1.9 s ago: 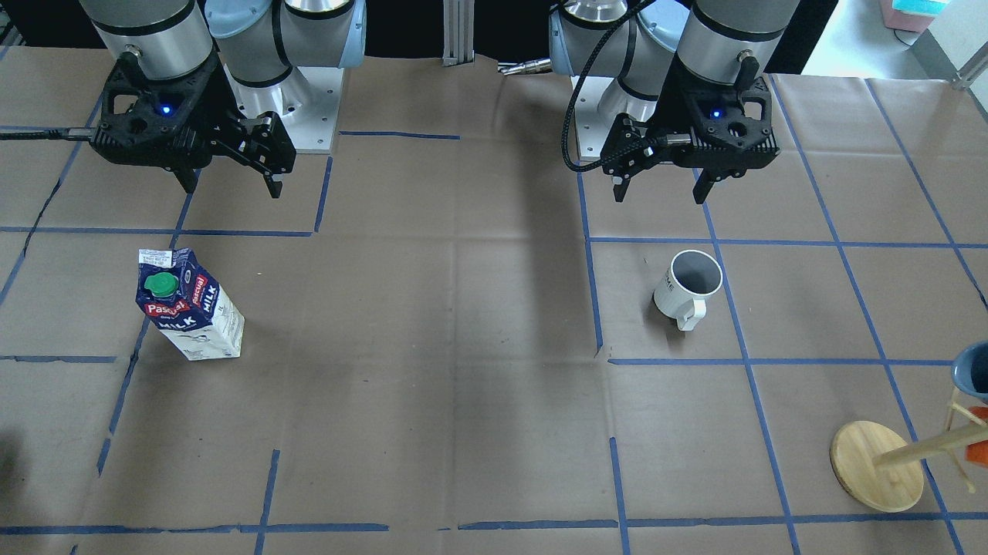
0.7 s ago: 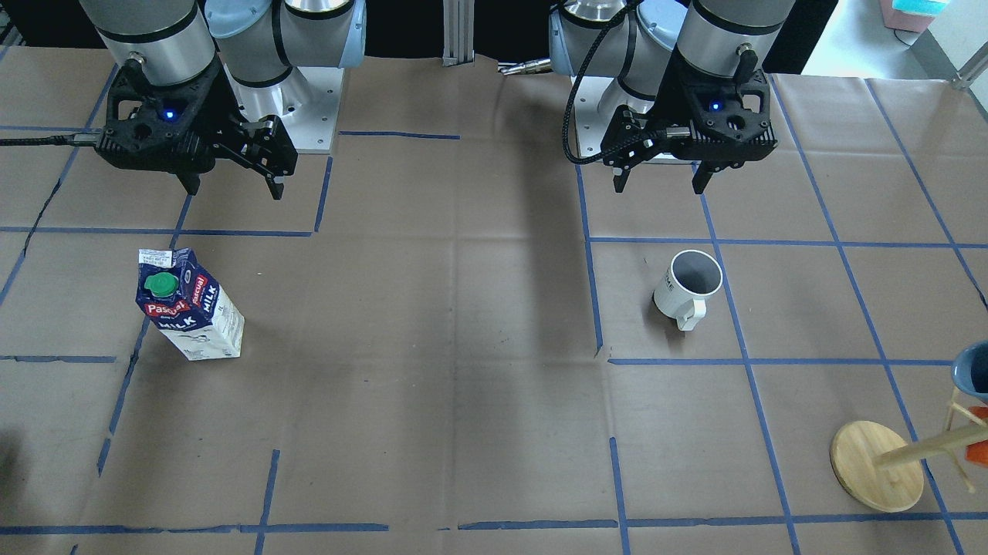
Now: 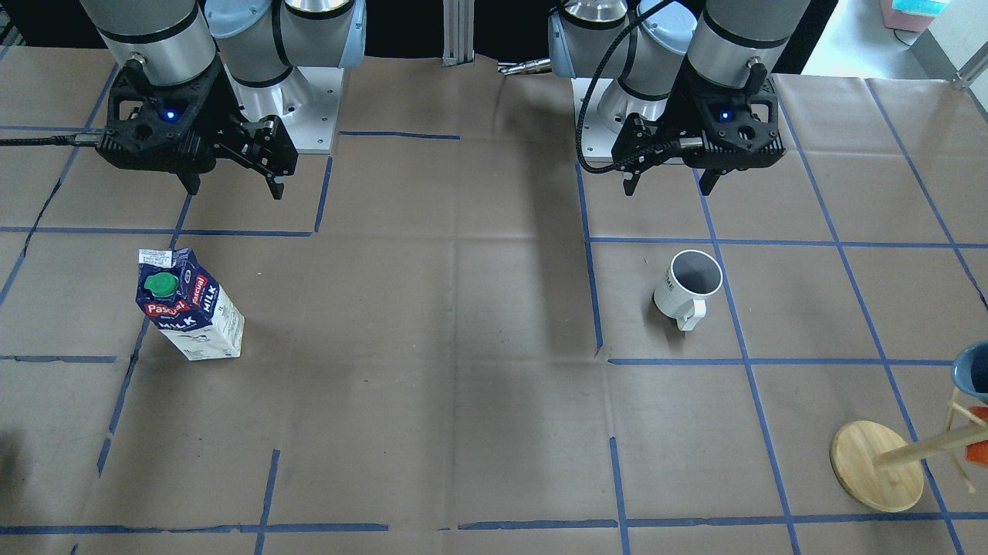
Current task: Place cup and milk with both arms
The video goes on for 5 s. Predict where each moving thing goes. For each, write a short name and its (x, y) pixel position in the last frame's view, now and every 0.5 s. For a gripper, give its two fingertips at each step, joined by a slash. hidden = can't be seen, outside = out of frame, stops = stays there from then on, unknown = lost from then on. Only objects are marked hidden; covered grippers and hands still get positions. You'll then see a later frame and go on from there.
white mug: (689, 288) (689, 288) (689, 288) (689, 288) (688, 289) (687, 296) (635, 340) (565, 399) (529, 432) (493, 464) (486, 470)
robot's left gripper: (701, 191)/(632, 192) (731, 241)/(672, 240) (746, 266)/(692, 263) (742, 281)/(690, 277) (727, 281)/(690, 278) (714, 285)/(712, 285) (678, 315)/(676, 315) (598, 390)/(595, 390) (525, 453)/(523, 453) (517, 468)/(514, 468) (518, 466)/(515, 466)

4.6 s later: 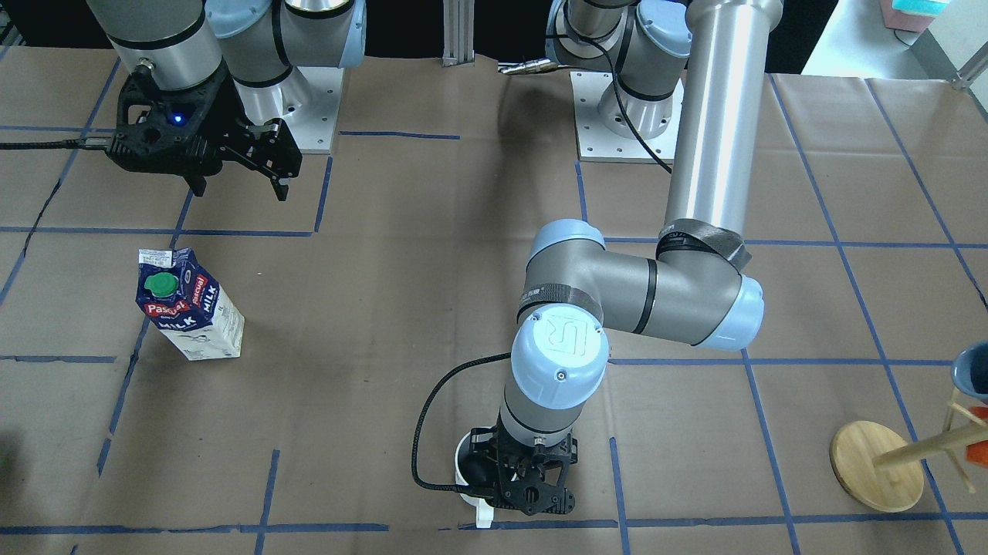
blue and white milk carton with green cap: (190, 305) (190, 305) (190, 305) (190, 305) (190, 305) (190, 305) (190, 305) (190, 305) (185, 309) (175, 316) (165, 323)
robot's left gripper: (517, 468)/(515, 468) (518, 466)/(515, 466) (530, 465)/(503, 462) (562, 423)/(493, 416) (607, 274)/(528, 268) (629, 175)/(548, 172) (632, 167)/(554, 164) (637, 173)/(559, 170) stops
robot's right gripper: (282, 197)/(206, 192) (283, 199)/(207, 194) (281, 199)/(206, 194) (206, 206)/(128, 201) (123, 211)/(42, 207) (163, 244)/(88, 243) (193, 286)/(125, 286) (199, 293)/(134, 293) (195, 293)/(149, 293) (175, 294)/(143, 294) (147, 294)/(111, 295)

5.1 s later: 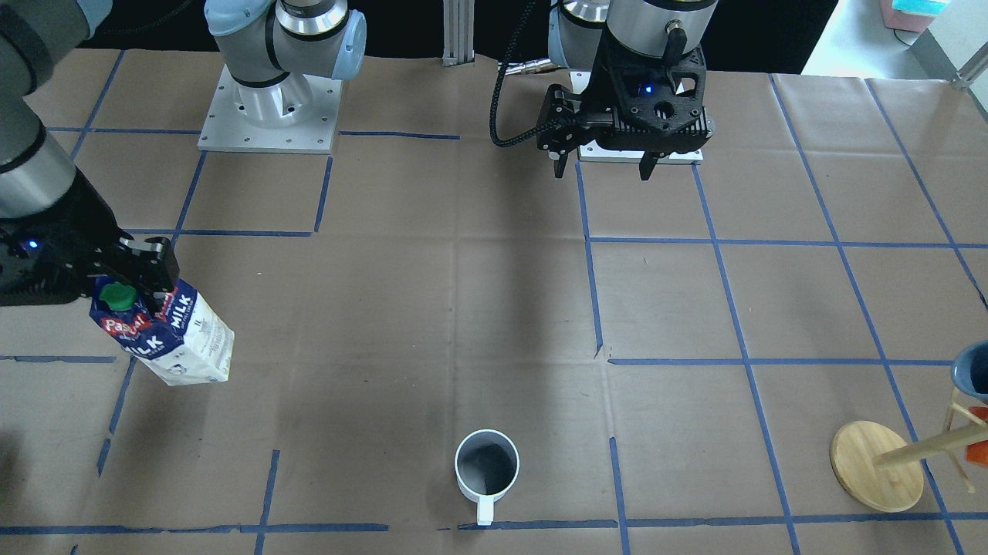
blue and white milk carton with green cap: (162, 325) (247, 365) (332, 405) (416, 445) stops
robot's right gripper: (165, 312)/(128, 313) (286, 397)/(250, 395) (398, 435)/(363, 431) (432, 447)/(399, 442) (431, 458)/(377, 450) (422, 439)/(345, 428) (378, 390)/(296, 383) (280, 274)/(192, 270) (274, 209)/(195, 203) (280, 208)/(205, 201) (280, 208)/(205, 201)

